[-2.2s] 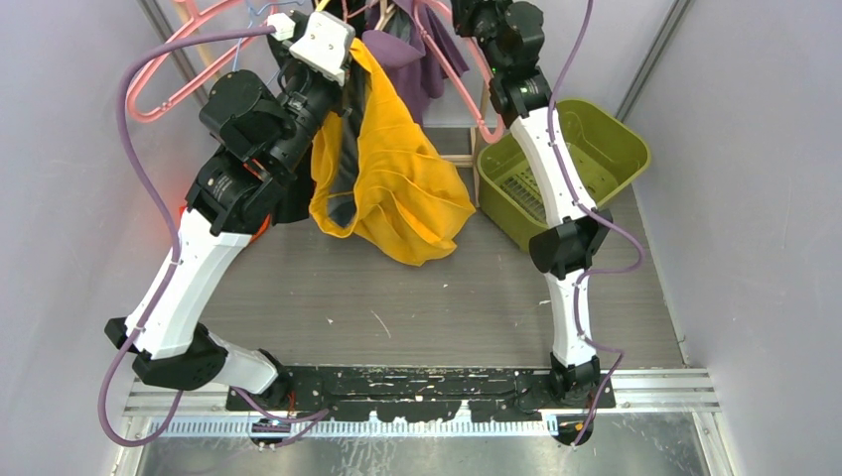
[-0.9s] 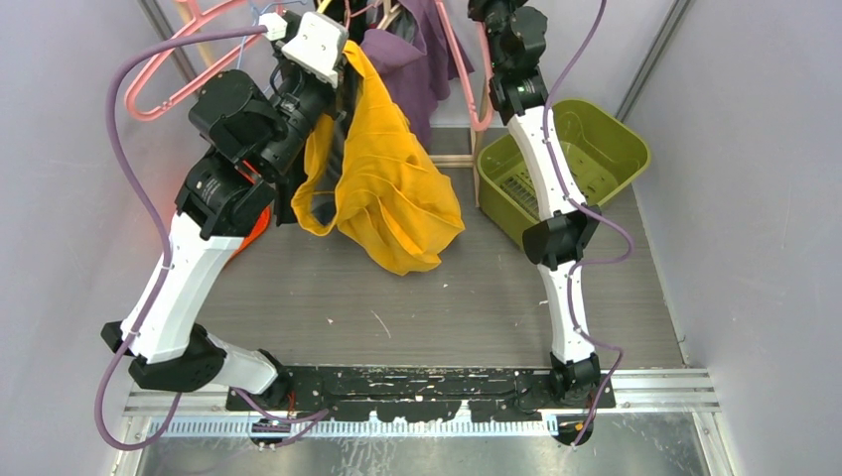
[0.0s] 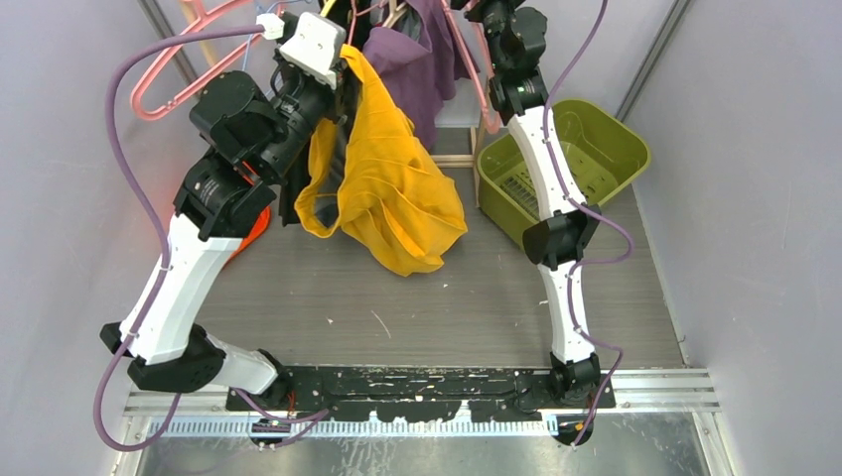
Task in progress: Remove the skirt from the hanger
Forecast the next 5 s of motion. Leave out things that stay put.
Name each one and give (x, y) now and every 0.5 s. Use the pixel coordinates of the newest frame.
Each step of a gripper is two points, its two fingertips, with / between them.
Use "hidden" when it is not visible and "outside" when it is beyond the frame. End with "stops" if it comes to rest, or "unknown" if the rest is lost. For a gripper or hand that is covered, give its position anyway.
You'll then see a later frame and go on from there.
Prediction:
yellow skirt: (376, 180) (365, 187) (343, 194) (313, 201) (320, 202) (323, 200) (316, 201) (329, 198) (357, 192) (397, 187) (378, 187)
pink plastic hanger: (474, 55) (465, 93) (473, 157) (492, 248) (453, 249) (424, 238) (424, 251) (424, 260) stops
robot's left gripper: (351, 52)/(353, 53) (329, 56)/(330, 57) (298, 71)/(300, 72) (263, 77)/(265, 78) (279, 81)/(280, 82) (268, 73)/(270, 74) (268, 73)/(270, 74) (273, 73)/(274, 74) (356, 71)/(358, 72) (379, 73)/(380, 74) (357, 97)/(358, 98)
robot's right gripper: outside outside (452, 106)/(454, 106) (466, 209)/(468, 209) (418, 216)/(420, 215) (397, 215)/(402, 214) (409, 209)/(429, 203) (428, 174)/(454, 162) (401, 172)/(428, 145) (382, 168)/(414, 135) (394, 148)/(397, 146)

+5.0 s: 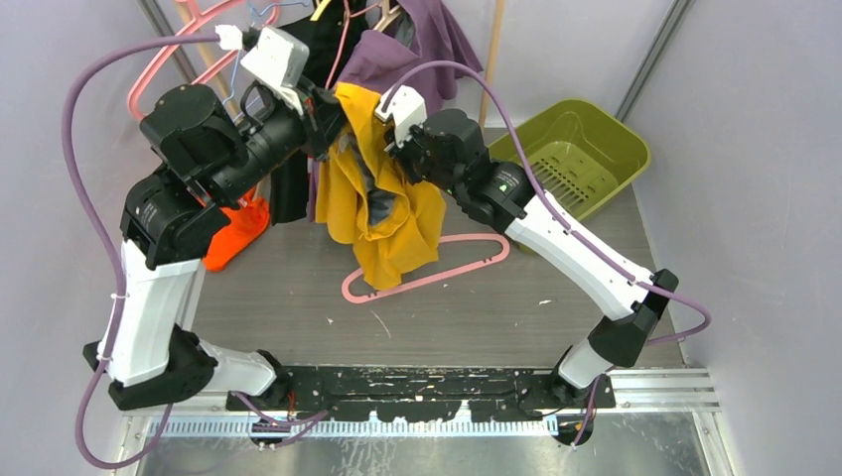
yellow skirt: (378, 187) (427, 163) (524, 91) (552, 114) (547, 140) (539, 163) (534, 178) stops
robot's left gripper: (357, 99)/(358, 100) (337, 193)/(355, 212) (353, 202)/(378, 225) (356, 203)/(380, 225) (360, 203)/(384, 225) (370, 209)/(394, 230) (381, 259)/(401, 276) (382, 259)/(400, 276) (381, 249)/(399, 263) (389, 255)/(405, 269) (384, 249)/(401, 263)
robot's right gripper: (395, 148)/(398, 146) (441, 134)/(444, 132) (570, 24)/(574, 24) (587, 65)/(591, 65) (566, 124)/(569, 124) (554, 143)/(590, 151) (550, 112)/(589, 123) (543, 116)/(582, 127) (541, 121)/(579, 132) stops

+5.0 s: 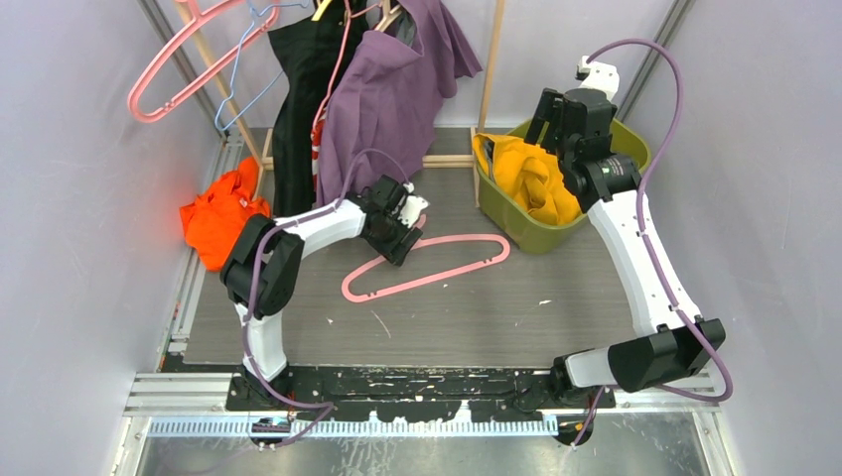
pink plastic hanger: (424, 260) (424, 260) (423, 254) (415, 262) (408, 255) (402, 245) (399, 246) (398, 245) (401, 239) stops
robot's left gripper: (384, 249)/(401, 263) (384, 246)/(400, 260) (391, 249)/(394, 252) (387, 261)/(388, 262) (387, 254)/(388, 256) (363, 232)/(363, 234) (357, 232)/(357, 234) (359, 232)/(359, 234) (363, 224)/(364, 226) stops
robot's right gripper: (539, 125)/(576, 134) (539, 126)/(575, 134) (541, 126)/(578, 134) (539, 131)/(575, 139) (506, 144)/(539, 147) (447, 182)/(475, 171) (410, 216)/(429, 203) (407, 224)/(426, 209) (416, 223)/(434, 205) (400, 219)/(417, 202) (389, 215)/(404, 201)

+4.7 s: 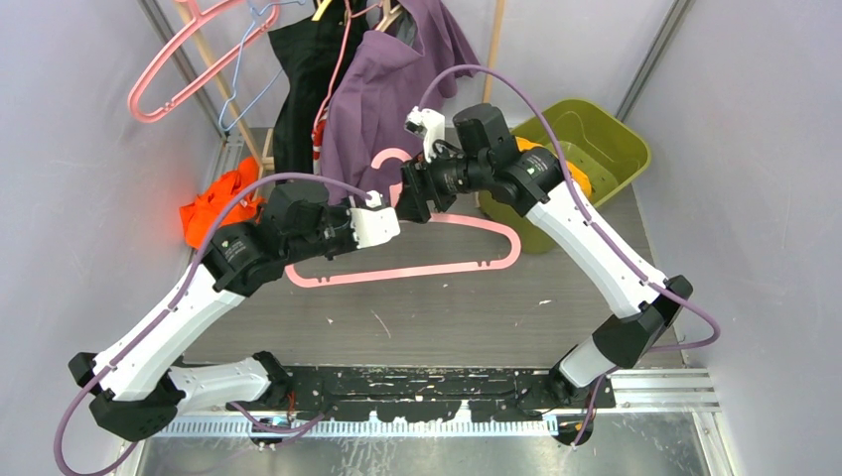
pink plastic hanger: (401, 237) (400, 235) (406, 238) (421, 244) (429, 204) (422, 158) (415, 113) (411, 74) (416, 56) (417, 47) (425, 64)
robot's left gripper: (364, 224)/(364, 226) (363, 222)/(363, 225) (363, 223)/(364, 225) (360, 212)/(361, 215) (334, 207)/(336, 210) (336, 210)/(338, 213) (338, 209)/(340, 212) (343, 209)/(345, 212) (347, 208)/(349, 210) (347, 145)/(351, 149) (392, 116)/(404, 128)
robot's right gripper: (393, 216)/(410, 199) (388, 222)/(403, 209) (391, 219)/(394, 216) (400, 218)/(402, 217) (430, 178)/(432, 177) (421, 140)/(423, 139) (424, 81)/(425, 80) (420, 47)/(422, 47) (435, 10)/(437, 10) outside (434, 39)/(436, 38)

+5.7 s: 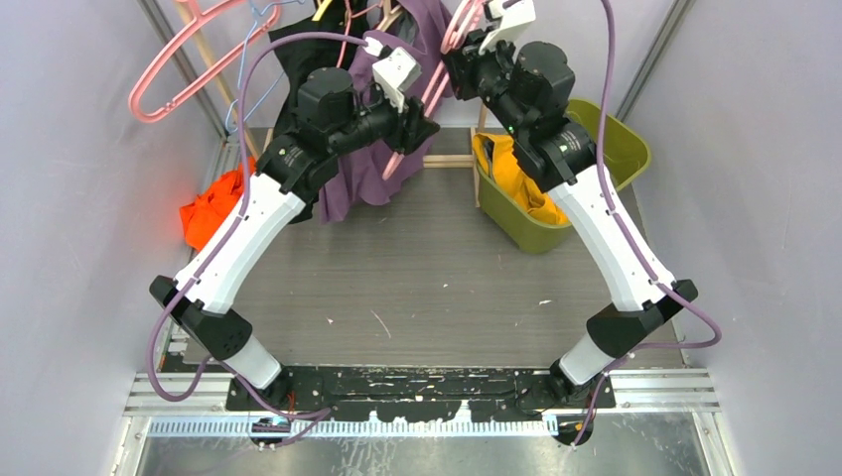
pink plastic hanger: (435, 87) (420, 112) (417, 119) (348, 122) (250, 95) (264, 91) (263, 79) (267, 63) (274, 54) (273, 51) (261, 58)
robot's left gripper: (423, 109)/(437, 124) (420, 105)/(422, 107) (416, 116)/(417, 118) (365, 125)/(367, 126) (250, 94)/(253, 95) (250, 101)/(252, 102) (273, 76)/(275, 77) (271, 49)/(273, 49) (286, 44)/(288, 45) (283, 39)/(285, 40) (262, 53)/(264, 53)
robot's right gripper: (442, 53)/(444, 52) (424, 84)/(426, 83) (418, 102)/(444, 91) (464, 97)/(495, 89) (469, 104)/(483, 101) (470, 115)/(484, 112) (470, 115)/(485, 112) (481, 110)/(495, 108) (483, 109)/(497, 107) (480, 107)/(494, 105) (473, 109)/(487, 107)

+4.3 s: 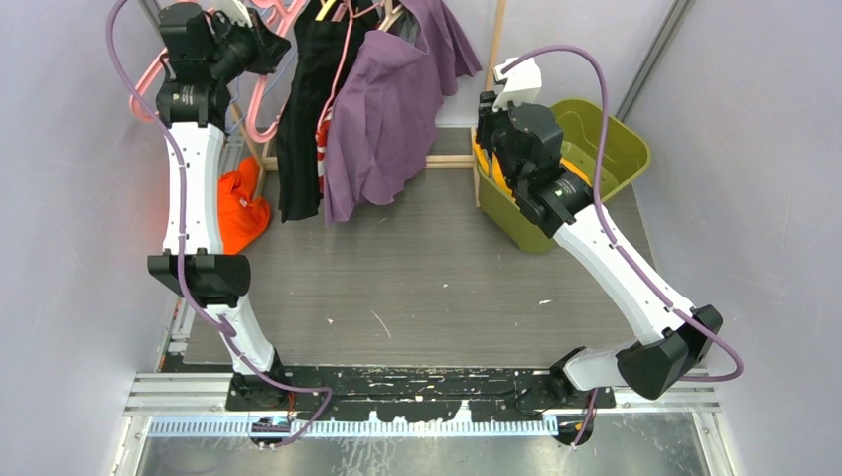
pink plastic hanger: (274, 53) (267, 54) (258, 59) (257, 54) (263, 48) (270, 45) (277, 43) (289, 42) (304, 35) (311, 43) (295, 38)
robot's left gripper: (285, 42)/(287, 42) (277, 50)/(278, 51) (255, 50)/(257, 50) (260, 41)/(262, 41) (270, 43)/(272, 43) (276, 40)/(278, 40) (291, 33)/(292, 33) (304, 28)/(305, 27) (312, 18)/(313, 17) (311, 3)/(314, 1) outside

